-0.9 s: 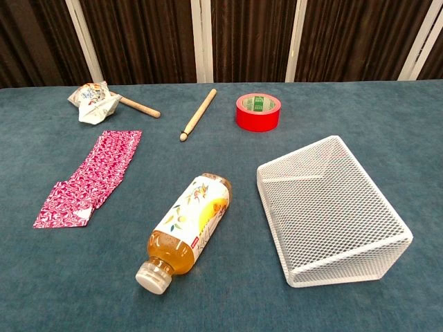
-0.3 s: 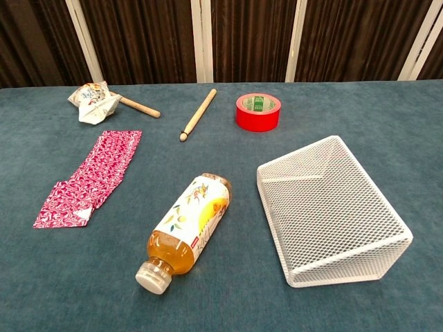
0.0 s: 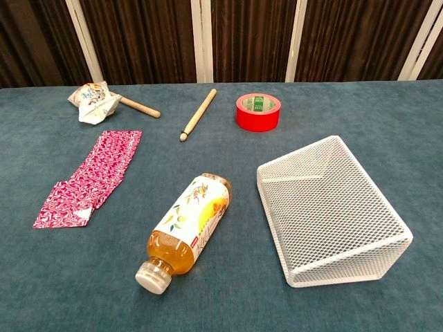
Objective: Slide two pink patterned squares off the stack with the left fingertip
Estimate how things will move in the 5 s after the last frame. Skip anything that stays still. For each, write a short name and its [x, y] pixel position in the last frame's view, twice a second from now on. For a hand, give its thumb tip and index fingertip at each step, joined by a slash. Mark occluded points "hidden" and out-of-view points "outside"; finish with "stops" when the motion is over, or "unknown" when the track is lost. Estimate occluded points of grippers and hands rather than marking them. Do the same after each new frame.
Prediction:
pink patterned card: [66, 212] [66, 212] [66, 212] [66, 212] [71, 212] [68, 222] [63, 233] [54, 243] stops
robot hand with orange fingertip: outside outside [0, 211]/[27, 176] [11, 234]/[60, 202] [21, 244]/[70, 213] [15, 257]/[68, 224] [7, 271]/[62, 235] [0, 281]/[53, 242] [0, 244]/[45, 207] [4, 229]/[51, 195] [10, 233]/[58, 203]

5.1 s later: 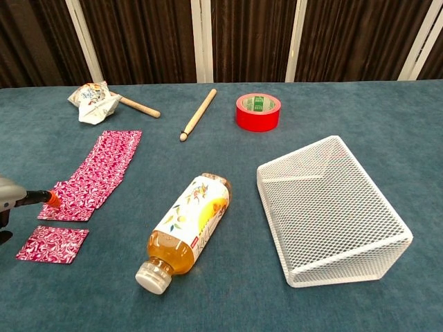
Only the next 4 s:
pink patterned card: [69, 205] [66, 206] [64, 206] [60, 206] [51, 207] [24, 209] [5, 211] stops
robot hand with orange fingertip: [11, 234]/[59, 205] [4, 240]/[49, 207] [1, 237]/[48, 206] [3, 235]/[51, 204] [1, 242]/[47, 207] [0, 246]/[20, 209] outside outside outside

